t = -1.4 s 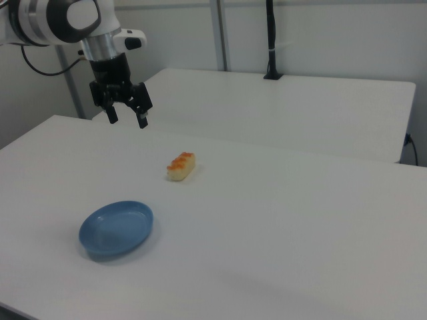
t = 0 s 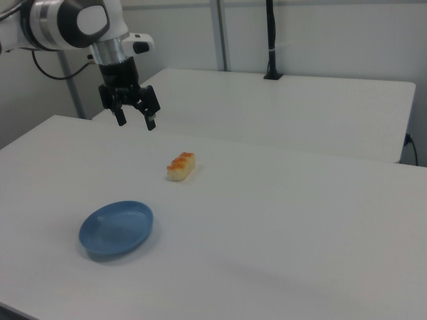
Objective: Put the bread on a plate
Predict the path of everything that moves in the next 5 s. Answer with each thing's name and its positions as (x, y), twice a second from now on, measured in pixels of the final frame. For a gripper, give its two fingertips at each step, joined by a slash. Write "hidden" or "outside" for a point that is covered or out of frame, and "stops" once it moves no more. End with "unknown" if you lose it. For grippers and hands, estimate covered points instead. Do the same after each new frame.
golden bread roll: (181, 167) (181, 167) (181, 167) (181, 167) (173, 172) (156, 183) (140, 194) (126, 207) (118, 221) (114, 227) (114, 227)
gripper: (152, 129)/(125, 125) (170, 132)/(145, 129) (184, 147)/(160, 145) (187, 164)/(166, 160) (190, 168)/(172, 164) (188, 161)/(175, 158) (165, 173)/(150, 171) (131, 212)/(115, 209) (128, 219)/(106, 215) (133, 204)/(106, 200) (138, 144)/(111, 141)

